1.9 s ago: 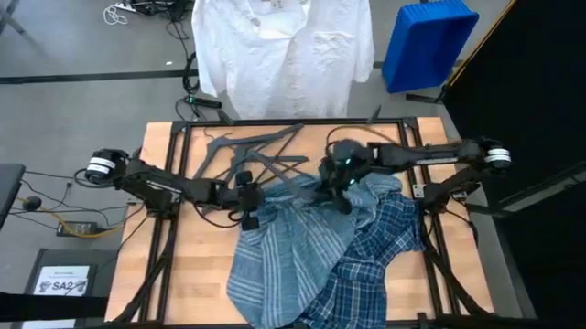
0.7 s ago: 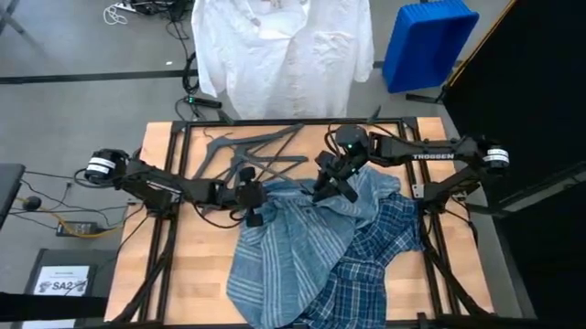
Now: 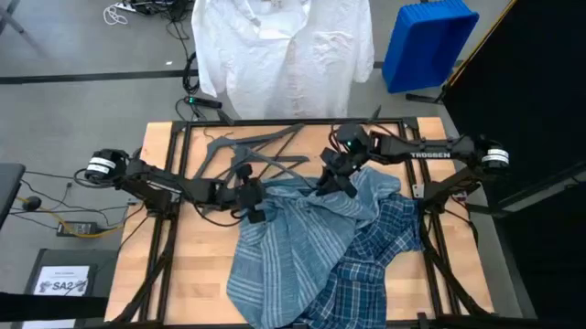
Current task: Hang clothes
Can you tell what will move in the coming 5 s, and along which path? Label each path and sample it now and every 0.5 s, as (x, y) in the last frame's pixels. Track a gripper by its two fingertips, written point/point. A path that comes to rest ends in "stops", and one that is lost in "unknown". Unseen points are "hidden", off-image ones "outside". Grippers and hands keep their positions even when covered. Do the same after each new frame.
gray plastic hanger: (296, 175) (299, 179) (304, 180) (308, 182) (312, 182) (313, 181) (313, 181) (313, 182) (314, 183) (329, 183) (333, 185)
right gripper: (316, 192)/(319, 196) (319, 200)/(321, 204) (317, 198)/(319, 202) (315, 196)/(317, 200) (313, 194)/(315, 198) (310, 190)/(313, 194) (308, 186)/(311, 189) (308, 182)/(309, 185) (313, 181)/(314, 184) (334, 183)/(335, 187) (337, 186)/(339, 189)

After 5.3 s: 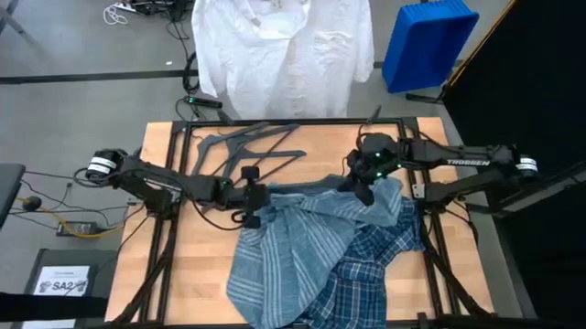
gray plastic hanger: (332, 186) (332, 185) (332, 181) (331, 178) (338, 180) (342, 185) (334, 184) (326, 165) (322, 158) (324, 167) (326, 173)
left gripper: (270, 197)/(270, 201) (268, 195)/(268, 198) (270, 194)/(270, 197) (271, 192)/(271, 196) (270, 196)/(270, 200) (270, 200)/(270, 204) (269, 200)/(269, 204) (275, 196)/(274, 200) (270, 193)/(269, 197) (261, 191)/(260, 194) (259, 190)/(258, 194)
right gripper: (337, 187)/(339, 191) (336, 185)/(338, 188) (335, 180)/(337, 184) (334, 176)/(336, 180) (342, 179)/(343, 183) (346, 185)/(348, 188) (337, 183)/(339, 187) (330, 161)/(331, 165) (325, 153)/(327, 157) (327, 165)/(329, 169) (331, 173)/(333, 177)

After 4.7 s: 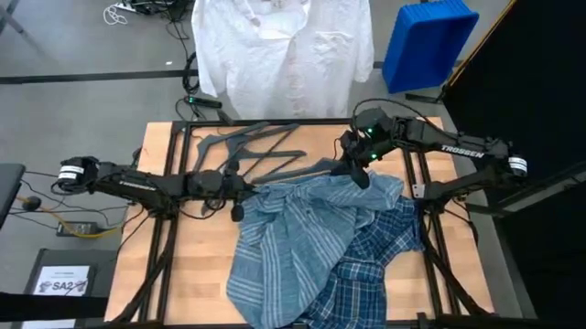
gray plastic hanger: (325, 172) (327, 175) (322, 177) (320, 179) (319, 181) stops
right gripper: (330, 172)/(331, 175) (331, 174)/(333, 177) (325, 177)/(327, 180) (324, 180)/(325, 183) (323, 182)/(324, 186) (323, 184)/(325, 188) (326, 183)/(328, 187) (329, 181)/(331, 185) (332, 179)/(335, 183) (331, 178)/(334, 183) (327, 177)/(327, 187)

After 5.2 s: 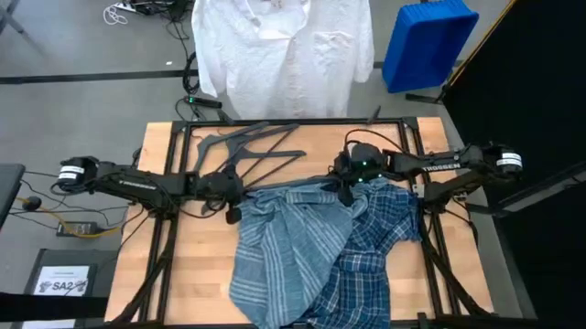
left gripper: (253, 195)/(252, 198) (253, 195)/(252, 198) (253, 195)/(252, 198) (253, 195)/(252, 198) (253, 195)/(252, 199) (253, 195)/(252, 199) (253, 195)/(252, 198) (253, 194)/(253, 198) (252, 190)/(251, 194) (248, 185)/(248, 188) (248, 183)/(248, 187)
right gripper: (325, 176)/(322, 189) (327, 175)/(323, 189) (325, 175)/(324, 187) (323, 175)/(325, 185) (323, 175)/(325, 182) (324, 175)/(325, 179) (327, 174)/(327, 178) (329, 173)/(330, 177) stops

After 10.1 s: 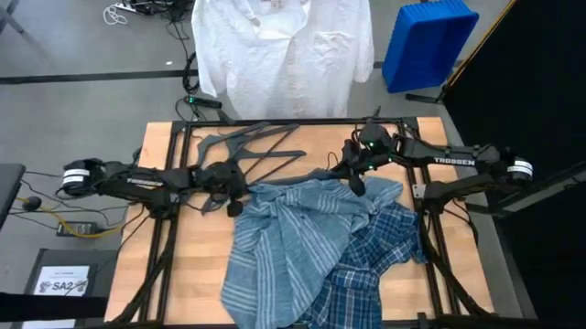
left gripper: (253, 186)/(249, 197) (258, 190)/(255, 199) (263, 195)/(261, 200) (266, 198)/(264, 201) (266, 198)/(264, 201) (266, 198)/(265, 201) (266, 198)/(264, 201) (265, 198)/(263, 201) (265, 197)/(264, 200) stops
right gripper: (328, 172)/(331, 177) (325, 174)/(327, 183) (322, 176)/(324, 189) (322, 177)/(322, 189) (324, 176)/(322, 187) (322, 177)/(322, 187) (320, 180)/(322, 189) (318, 181)/(320, 189) (319, 180)/(321, 187) (321, 177)/(322, 183) (323, 175)/(324, 179)

